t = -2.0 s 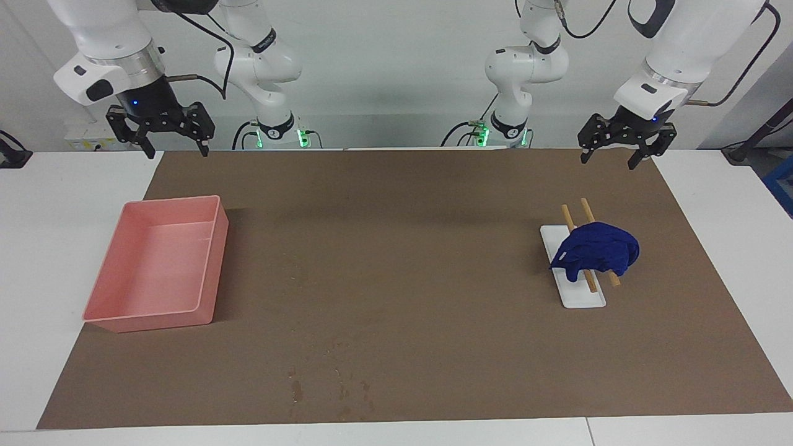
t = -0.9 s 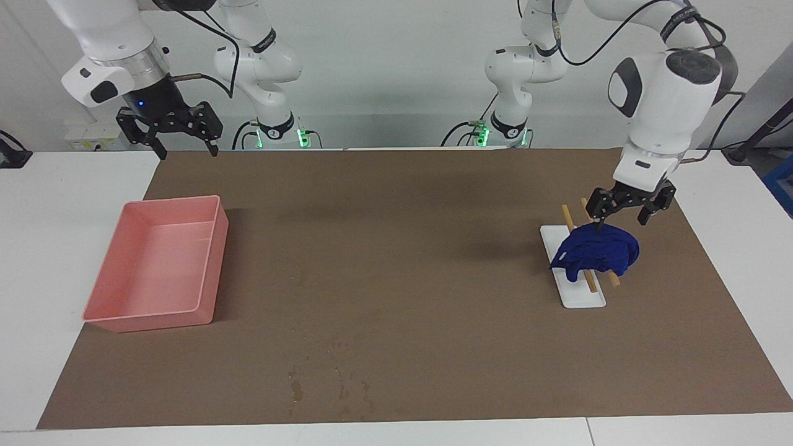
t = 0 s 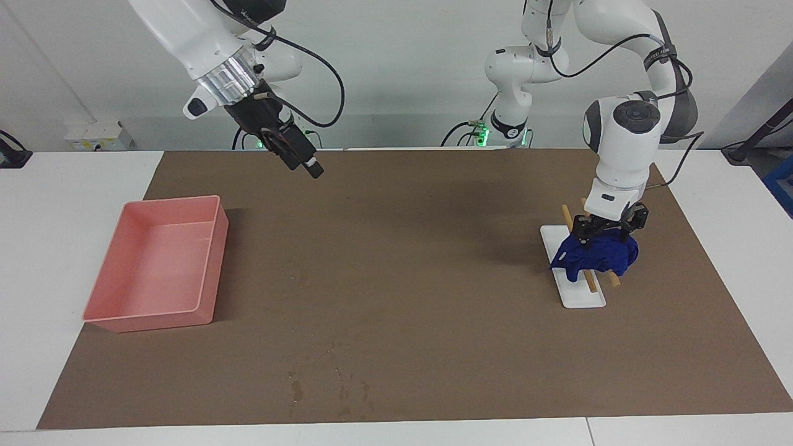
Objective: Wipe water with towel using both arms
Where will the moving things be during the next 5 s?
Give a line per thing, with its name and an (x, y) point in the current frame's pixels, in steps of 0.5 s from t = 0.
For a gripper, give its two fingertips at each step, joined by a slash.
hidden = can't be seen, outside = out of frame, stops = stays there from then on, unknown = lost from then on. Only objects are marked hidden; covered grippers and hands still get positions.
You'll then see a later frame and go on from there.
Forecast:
blue towel: (596, 250) (595, 253) (571, 231) (491, 212) (436, 211) (422, 205) (412, 197) (411, 193) (407, 191) (375, 192) (305, 218)
robot's left gripper: (588, 248)/(624, 240) (603, 246)/(610, 245) (585, 222)/(589, 220) (511, 202)/(511, 199) (440, 194)/(440, 190) (434, 188)/(434, 185) (416, 178)/(417, 174) (417, 172)/(417, 169) (417, 174)/(417, 171) (433, 180)/(434, 166) (495, 199)/(512, 189)
robot's right gripper: (296, 167)/(318, 174) (322, 180)/(331, 194) (360, 178)/(369, 194) (382, 175)/(393, 190) (405, 176)/(420, 190) (403, 178)/(417, 192) (407, 178)/(414, 196) (411, 186)/(415, 198) (410, 190)/(413, 194) (374, 185)/(380, 187) (305, 207)/(312, 207)

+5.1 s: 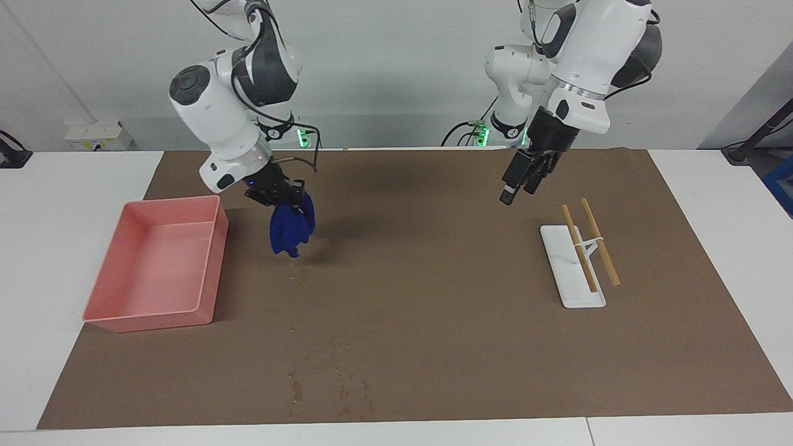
blue towel: (291, 223) (295, 259) (300, 268) (302, 289) (302, 305) (302, 307) (300, 298) (298, 292) (297, 289) (296, 286) (295, 282)
robot's left gripper: (509, 203)/(530, 193) (577, 191)/(617, 189) (580, 155)/(622, 159) (584, 151)/(629, 154) stops
robot's right gripper: (288, 213)/(295, 213) (297, 253)/(304, 252) (301, 278)/(308, 277) (298, 300)/(306, 298) (299, 325)/(307, 323) (304, 323)/(311, 321) (303, 304)/(311, 302) (299, 277)/(305, 275) stops

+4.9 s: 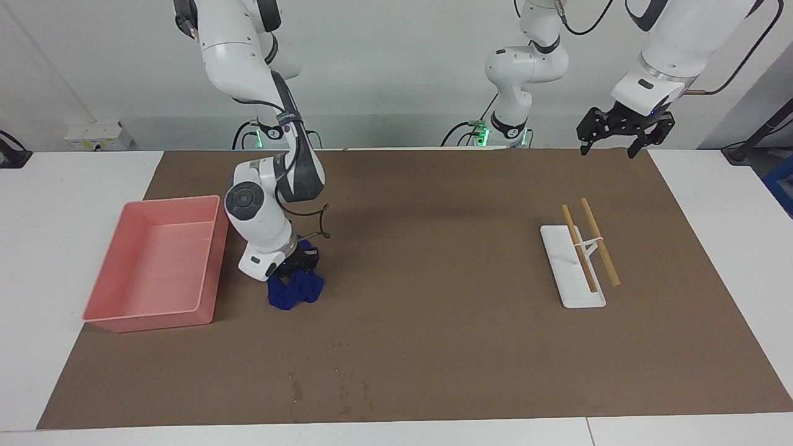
blue towel: (295, 282) (295, 280) (295, 278) (295, 275) (289, 249) (284, 240) (257, 220) (195, 219) (139, 236) (158, 249) (175, 269)
robot's right gripper: (298, 277)/(305, 275) (300, 270)/(306, 268) (300, 270)/(306, 268) (299, 269)/(306, 267) (290, 236)/(296, 234) (287, 225)/(293, 223) (255, 210)/(262, 208) (181, 204)/(190, 201) (127, 223)/(136, 219) (140, 240)/(153, 233) (114, 224)/(161, 207)

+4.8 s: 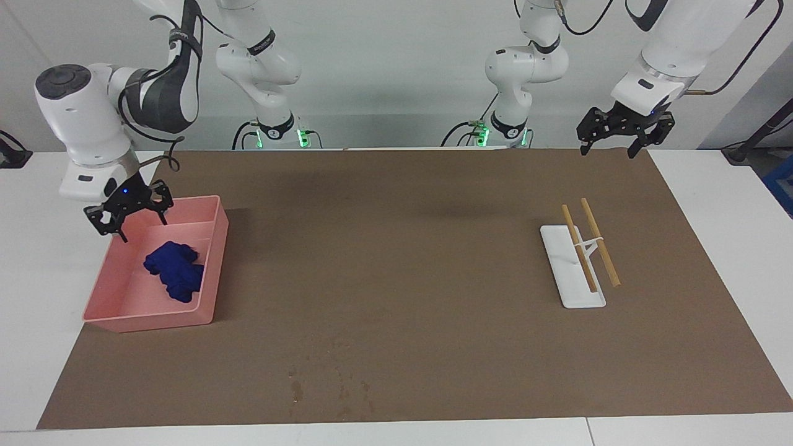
robot's right gripper: (126, 238)/(161, 223) (115, 181)/(168, 166) (140, 169)/(192, 158) (157, 165)/(208, 155) (167, 169)/(216, 159) (173, 173)/(221, 162) (174, 171)/(222, 161) (181, 168)/(229, 157) stops

